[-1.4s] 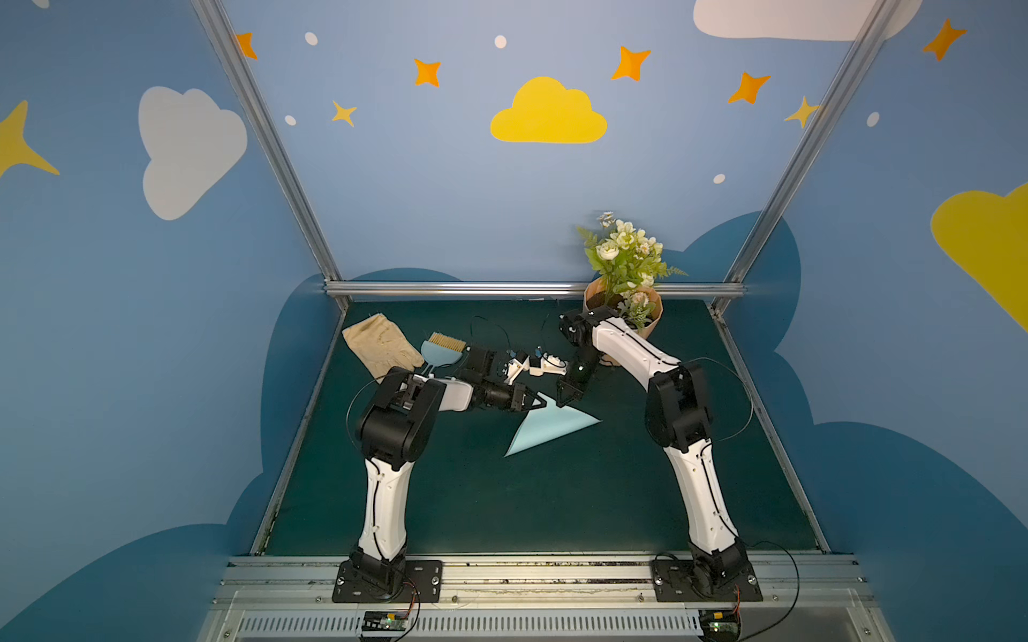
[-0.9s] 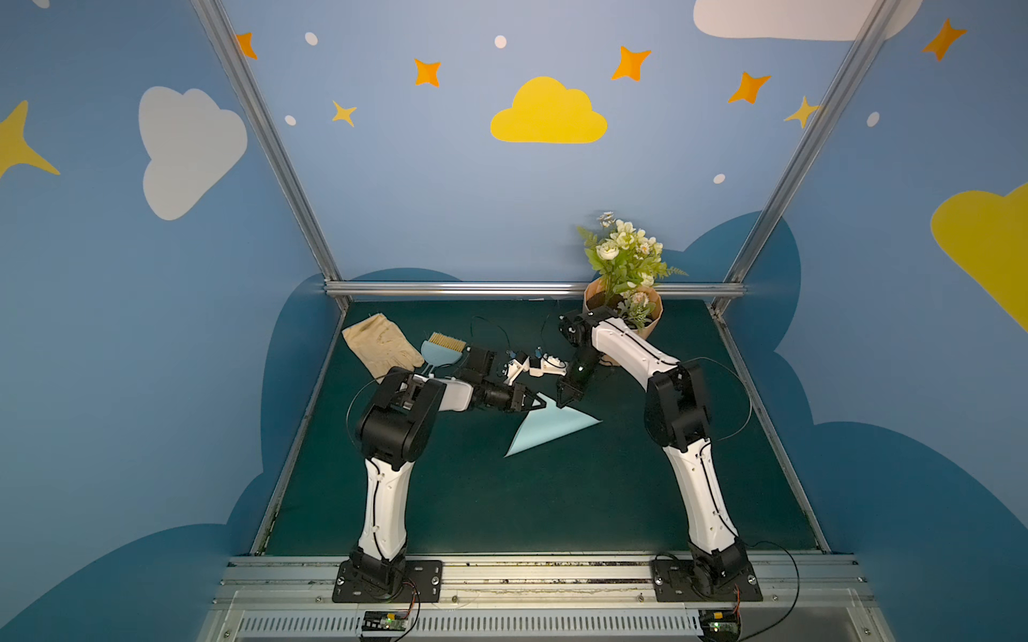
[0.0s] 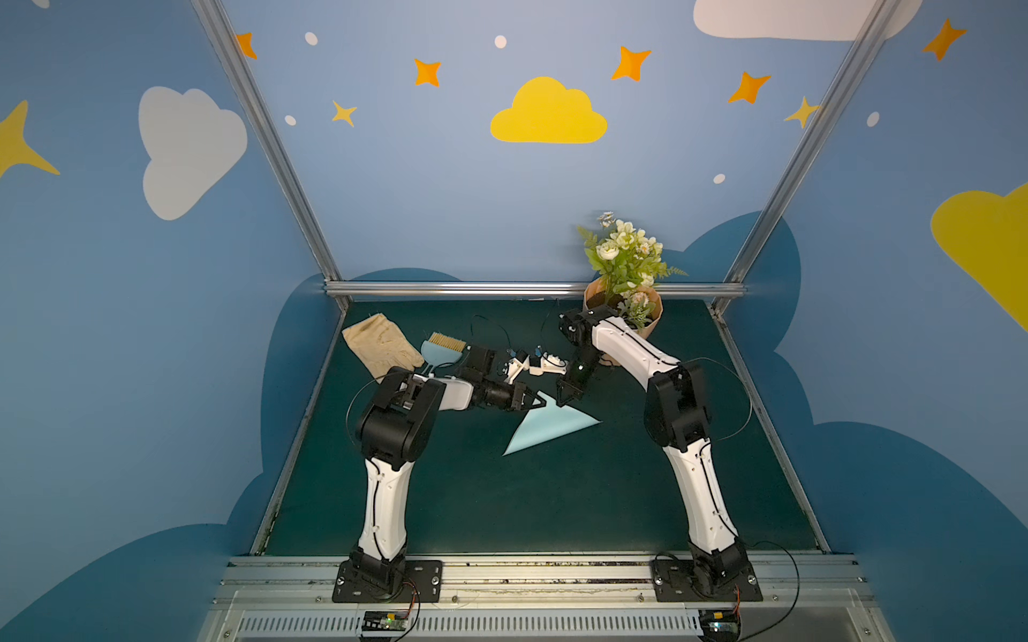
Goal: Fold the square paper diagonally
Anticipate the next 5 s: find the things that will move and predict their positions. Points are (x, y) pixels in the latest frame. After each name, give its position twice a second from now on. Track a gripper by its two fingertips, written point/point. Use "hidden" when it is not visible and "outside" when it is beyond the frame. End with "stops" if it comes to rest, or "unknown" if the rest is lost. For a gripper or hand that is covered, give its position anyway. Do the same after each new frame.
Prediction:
left gripper: (546, 404)/(545, 403) (545, 404)/(544, 402) (542, 406)/(540, 403) (536, 409)/(534, 406) (535, 409)/(533, 406) (535, 409)/(533, 406) (535, 409)/(533, 406) (535, 409)/(533, 406) (533, 413)/(532, 410) stops
right gripper: (557, 406)/(559, 406) (568, 396)/(570, 395) (566, 394)/(568, 392) (544, 408)/(546, 405) (532, 411)/(533, 408) (537, 417)/(539, 414) (541, 422)/(543, 419) (554, 429)/(555, 426) (564, 429)/(566, 426) (569, 429)/(571, 426) (562, 429)/(562, 425)

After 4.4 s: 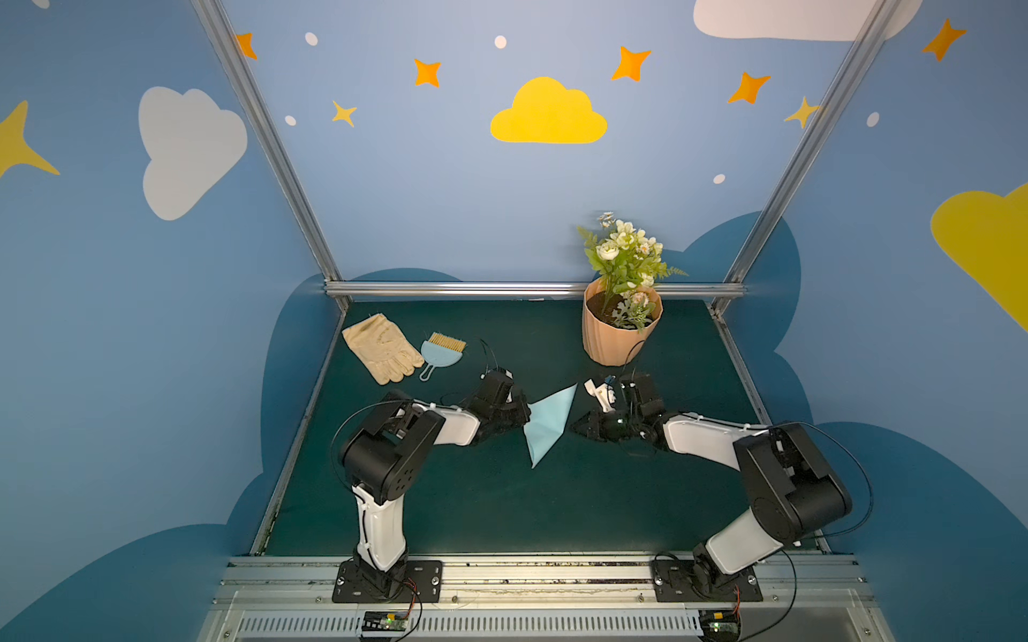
right gripper: (572, 429)/(573, 425) (563, 430)/(563, 427) (562, 423)/(562, 419) (564, 413)/(564, 410) (570, 402)/(571, 399) (573, 393)/(575, 390) (573, 393)/(575, 390) (580, 400)/(581, 396) (578, 409)/(580, 405) (563, 414)/(565, 411) (570, 410)/(571, 406)

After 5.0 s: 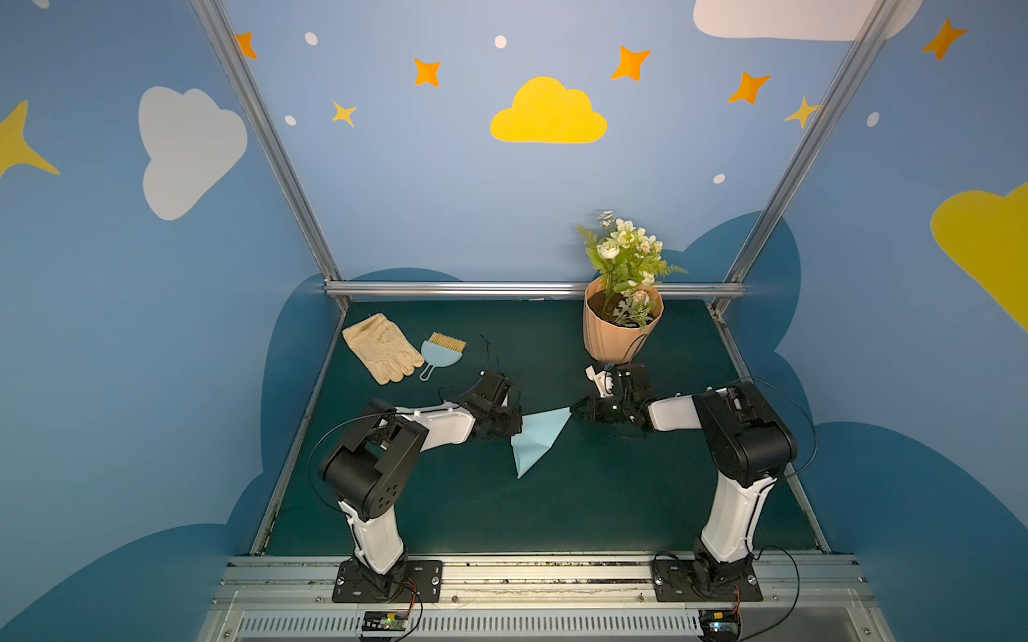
light blue paper: (537, 435) (537, 434) (540, 433) (542, 433) (545, 433) (545, 433) (550, 424) (561, 406) stops
left gripper: (522, 430)/(522, 427) (522, 429)/(522, 426) (525, 427)/(525, 424) (529, 426)/(529, 423) (532, 425)/(532, 422) (532, 425)/(532, 422) (536, 419)/(535, 416) (546, 403)/(545, 400) stops
right gripper: (570, 409)/(572, 406) (581, 402)/(583, 399) (589, 392)/(591, 388) (583, 400)/(584, 397) (577, 407)/(579, 404) (587, 402)/(588, 399) (595, 401)/(597, 398) (577, 416)/(578, 412) (569, 412)/(570, 409) (564, 416)/(564, 412) (561, 426)/(561, 423)

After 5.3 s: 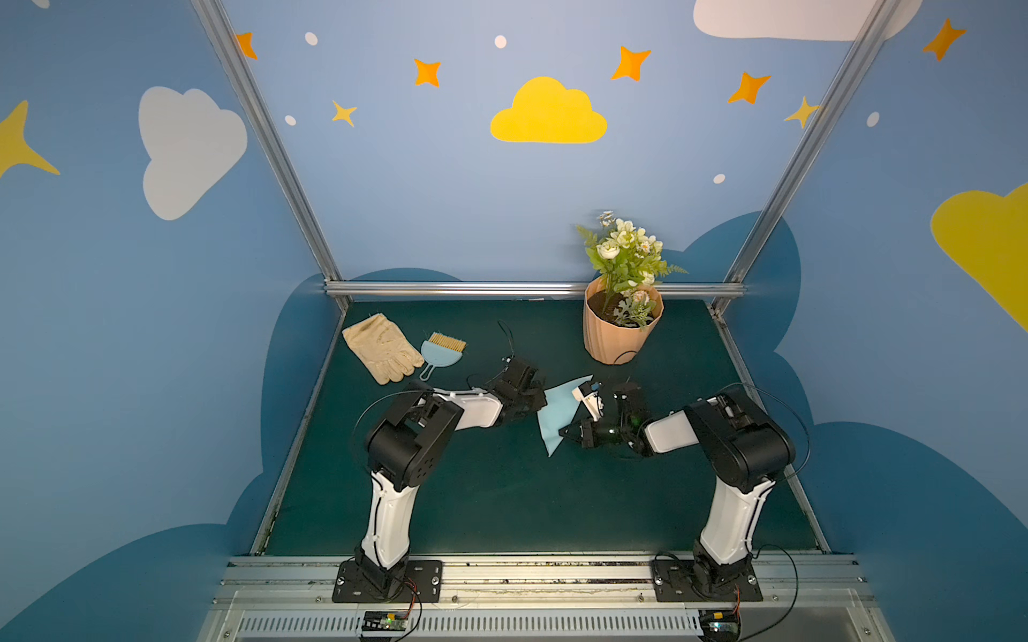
left gripper: (548, 404)/(546, 401) (547, 405)/(545, 402) (547, 406)/(545, 403) (549, 406)/(548, 403) (550, 406)/(549, 403) (551, 406)/(549, 403) (551, 407)/(549, 404) (545, 410)/(544, 407) (531, 411)/(532, 401) (493, 403)/(492, 381) (445, 417)/(434, 391)
right gripper: (559, 432)/(559, 429) (565, 429)/(565, 426) (569, 427)/(569, 424) (563, 432)/(563, 428) (562, 443)/(562, 439) (563, 453)/(563, 450) (572, 452)/(572, 449) (601, 422)/(602, 418) (645, 399)/(642, 385) (677, 400)/(672, 373) (676, 421)/(673, 392)

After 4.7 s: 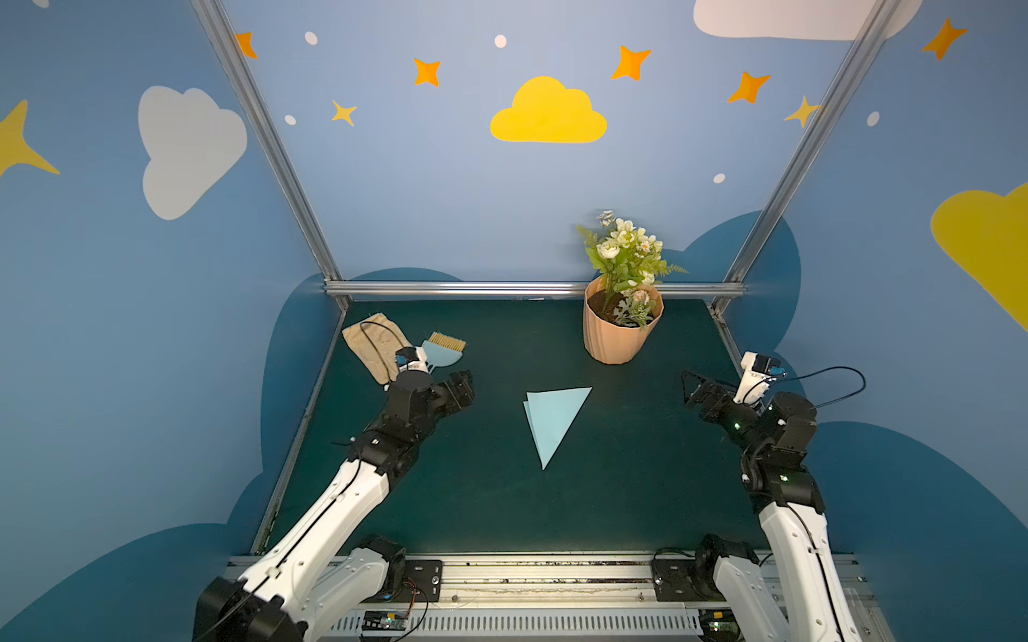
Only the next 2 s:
left gripper: (472, 400)/(469, 372) (427, 429)/(411, 403) (420, 440)/(413, 414) (430, 426)/(430, 403) (435, 413)/(437, 391)
right gripper: (686, 401)/(683, 371) (670, 433)/(667, 406) (657, 423)/(652, 397) (654, 414)/(651, 390) (654, 412)/(649, 388)

